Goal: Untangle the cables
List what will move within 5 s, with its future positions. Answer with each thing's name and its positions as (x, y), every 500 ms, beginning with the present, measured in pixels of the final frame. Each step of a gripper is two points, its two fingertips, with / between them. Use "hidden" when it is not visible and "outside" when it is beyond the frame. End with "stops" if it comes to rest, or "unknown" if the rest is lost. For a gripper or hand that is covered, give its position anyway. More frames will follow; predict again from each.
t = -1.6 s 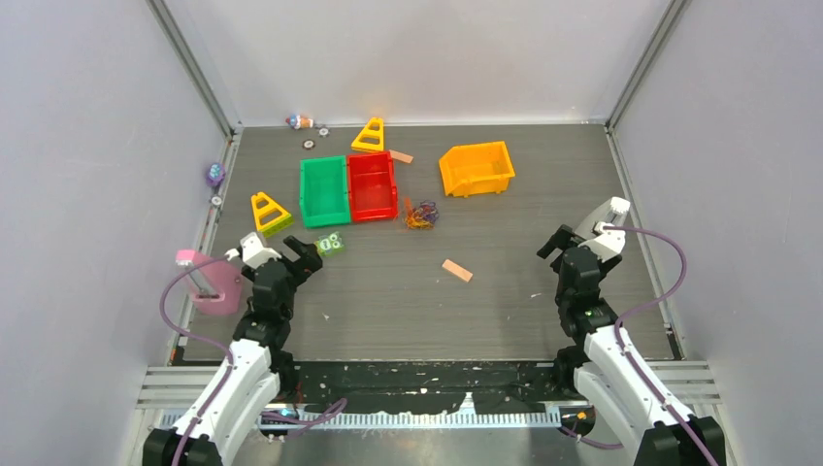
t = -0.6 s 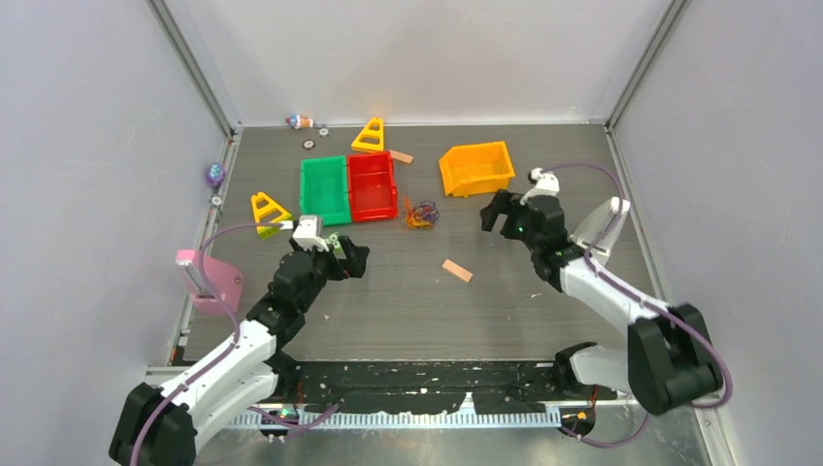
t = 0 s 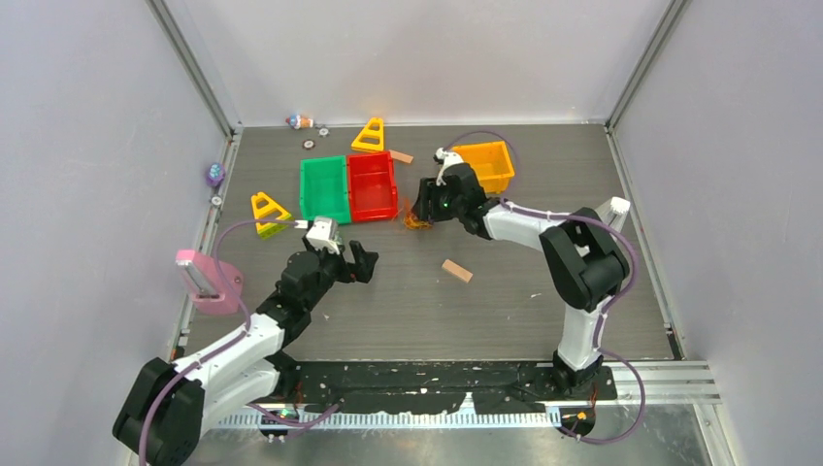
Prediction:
yellow cable: (418, 220) (425, 237) (430, 250) (431, 250) (432, 251) (432, 252) (430, 252) (430, 251) (432, 249) (437, 236) (437, 238)
orange cable: (415, 215) (423, 230) (428, 241) (429, 240) (433, 242) (431, 241) (429, 239) (429, 239) (432, 238) (440, 233) (441, 237)
purple cable: hidden hidden (440, 250) (441, 249) (443, 250) (442, 249) (443, 250) (447, 254) (453, 254) (459, 247) (460, 251)
robot's left gripper: (345, 247)/(376, 253) (354, 248)/(384, 255) (388, 241)/(415, 249) (402, 235)/(427, 241) (413, 239)/(434, 244) (428, 245)/(428, 245) (387, 238)/(387, 238) (411, 241)/(411, 241) (423, 240)/(423, 240) (388, 234)/(393, 234) (409, 241)/(432, 248)
robot's right gripper: (414, 210)/(432, 207) (431, 230)/(432, 229) (431, 242)/(441, 239) (437, 237)/(454, 233) (441, 237)/(442, 237) (450, 237)/(451, 237) (502, 234)/(505, 235) (436, 240)/(456, 234) (431, 238)/(433, 237) (467, 227)/(468, 227) (452, 232)/(452, 232)

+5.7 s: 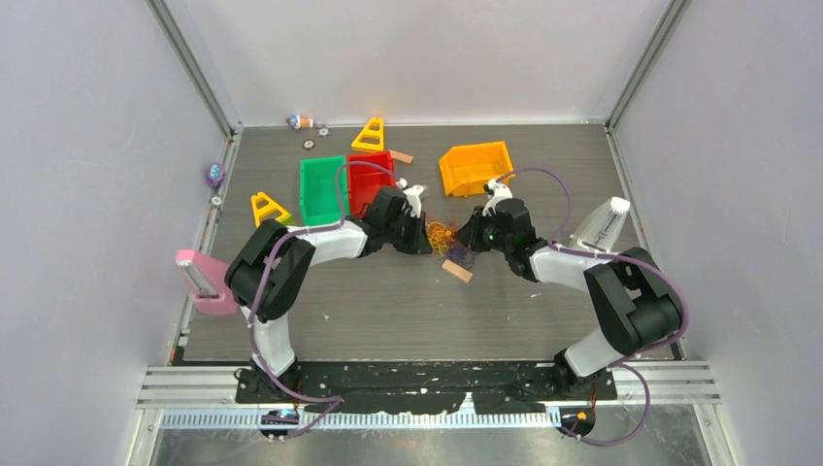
yellow cable: (438, 238) (431, 240) (432, 237) (423, 231) (420, 232) (421, 234) (420, 234) (414, 229) (399, 231) (408, 235) (415, 238)
purple cable: (459, 252) (455, 250) (463, 246) (467, 244) (462, 243) (460, 243) (460, 245) (485, 250) (502, 250) (506, 249) (511, 239)
robot's left gripper: (430, 249)/(430, 249) (413, 248)/(414, 248) (408, 247)/(408, 247) (387, 238)/(388, 238) (391, 243)/(391, 243) (405, 243)/(405, 243) (405, 246)/(405, 246) (375, 238)/(376, 238) (348, 235)/(349, 235) (384, 237)/(385, 237) (409, 246)/(410, 246)
robot's right gripper: (457, 234)/(458, 234) (468, 231)/(468, 231) (481, 227)/(482, 227) (501, 225)/(502, 225) (491, 223)/(513, 228) (444, 231)/(471, 226) (422, 238)/(441, 231) (469, 228)/(470, 228) (487, 228)/(489, 228) (462, 228)/(489, 227) (419, 246)/(440, 231)

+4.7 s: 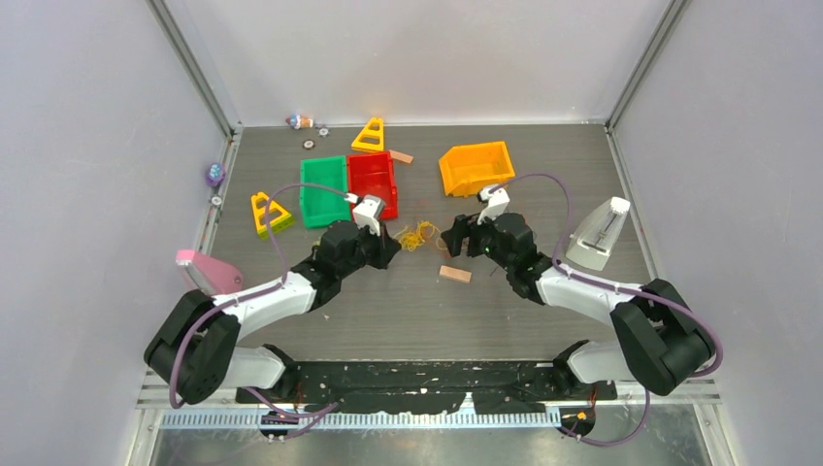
yellow cable: (414, 237) (415, 238) (414, 234) (461, 222) (437, 240) (419, 254) (413, 259) (411, 253) (401, 236) (399, 238) (406, 239)
purple cable: (507, 248) (514, 233) (513, 232) (512, 241) (512, 241) (517, 237) stops
robot's left gripper: (399, 244)/(400, 244) (410, 244)/(411, 245) (410, 247)/(410, 247) (351, 228)/(351, 228) (372, 235)/(403, 246) (384, 230)/(412, 241) (398, 243)/(414, 244) (398, 243)/(399, 243) (353, 235)/(354, 235) (326, 234)/(327, 233) (345, 237)/(345, 237)
robot's right gripper: (442, 234)/(468, 226) (413, 246)/(434, 231) (421, 236)/(422, 236) (480, 222)/(481, 223) (443, 233)/(444, 232) (425, 241)/(425, 240) (421, 242)/(422, 241) (425, 240)/(426, 240) (461, 229)/(462, 229) (487, 223)/(488, 223) (455, 232)/(485, 230)

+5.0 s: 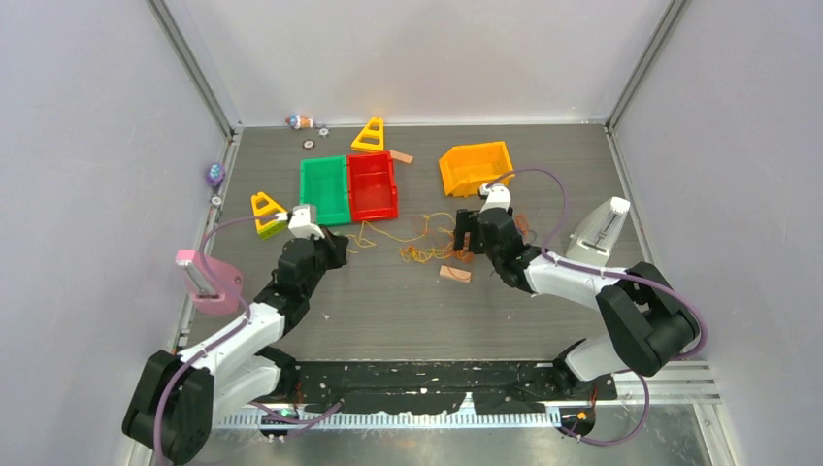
yellow cable: (406, 239) (406, 241) (395, 241) (384, 241) (378, 242) (383, 245) (400, 250) (409, 251) stops
purple cable: (517, 234) (517, 234) (510, 232) (504, 229) (510, 231) (500, 239) stops
robot's left gripper: (344, 237)/(345, 237) (347, 225)/(347, 225) (338, 205)/(339, 205) (324, 215)/(325, 214) (299, 228)/(300, 227) (275, 238)/(276, 237) (314, 231)/(347, 229) (387, 229)/(413, 245) (408, 236)/(428, 249) (420, 243)/(420, 244) (393, 237)/(394, 237)
robot's right gripper: (456, 232)/(486, 230) (440, 232)/(470, 226) (405, 245)/(429, 231) (400, 265)/(423, 251) (425, 257)/(426, 256) (501, 224)/(503, 224) (488, 232)/(489, 233) stops

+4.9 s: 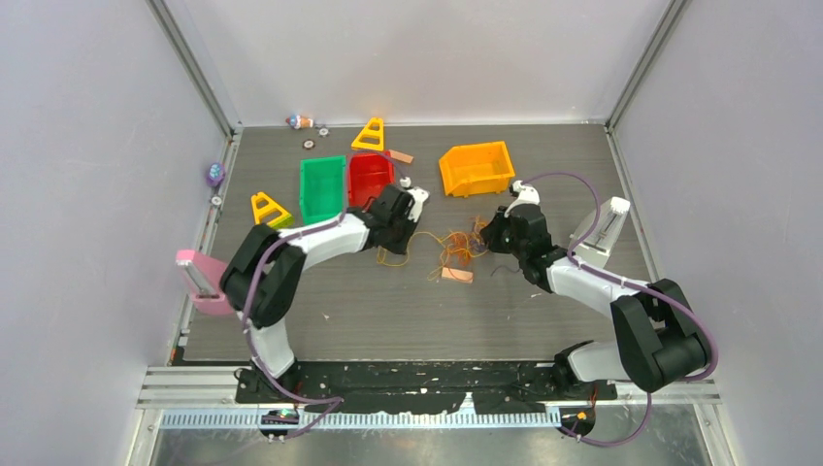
yellow cable: (417, 248) (405, 243) (419, 240) (421, 241) (423, 242) (420, 240) (414, 237) (387, 225) (379, 219) (374, 216) (371, 211)
orange cable: (463, 245) (467, 242) (463, 248) (463, 249) (463, 250) (473, 245) (484, 240) (484, 242) (492, 248) stops
purple cable: (495, 245) (494, 238) (503, 248) (505, 250) (508, 251) (509, 253) stops
robot's left gripper: (404, 246)/(405, 247) (344, 228)/(345, 228) (365, 219)/(386, 221) (389, 230)/(419, 242) (397, 236)/(421, 246) (410, 242)/(411, 242) (366, 228)/(367, 228) (336, 214)/(337, 214) (287, 211)/(288, 210) (312, 197)/(313, 197) (319, 188)/(319, 188)
robot's right gripper: (483, 232)/(484, 232) (510, 231)/(511, 232) (458, 233)/(489, 231) (450, 239)/(476, 234) (452, 243)/(453, 243) (442, 243)/(444, 242) (479, 228)/(481, 228) (480, 226)/(482, 227) (499, 230)/(514, 236) (480, 225)/(507, 228) (438, 214)/(462, 202)

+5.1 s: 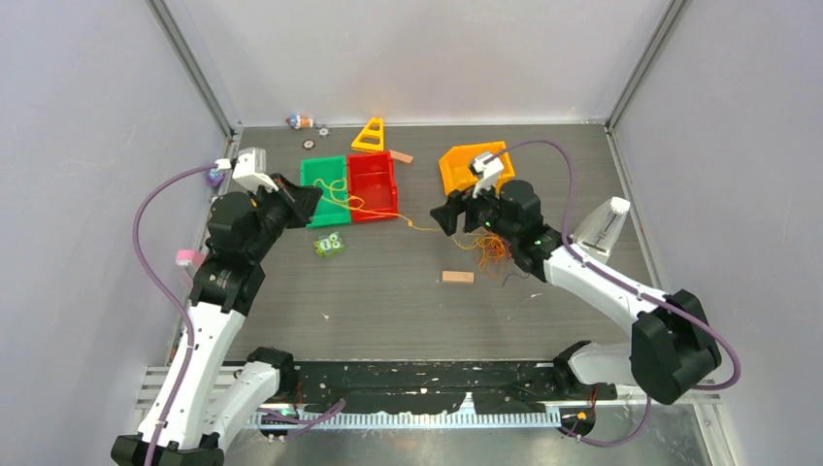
yellow cable: (370, 210) (387, 210) (403, 210) (412, 209) (397, 200) (370, 185) stops
orange cable: (491, 247) (490, 246) (489, 244) (489, 243) (489, 243) (489, 243) (489, 243) (489, 243) (489, 243) (482, 245) (448, 255)
purple cable: (514, 255) (514, 253) (513, 251) (513, 250) (513, 250) (513, 250) (513, 250) (513, 250) (513, 250) (512, 252) (491, 259)
robot's left gripper: (319, 188)/(320, 188) (314, 184)/(314, 184) (351, 199)/(352, 199) (399, 207)/(400, 207) (369, 188)/(369, 188) (345, 179)/(346, 179) (338, 178)/(356, 173) (327, 199)/(361, 191) (360, 229)/(393, 234) (363, 230)/(395, 237) (372, 233)/(403, 244)
robot's right gripper: (431, 213)/(455, 199) (412, 234)/(430, 218) (416, 204)/(417, 203) (404, 185)/(404, 185) (385, 173)/(386, 173) (354, 148)/(354, 148) (352, 150)/(374, 149) (422, 158)/(447, 161) (490, 208)/(526, 214) (498, 243)/(529, 249) (442, 251)/(469, 254)

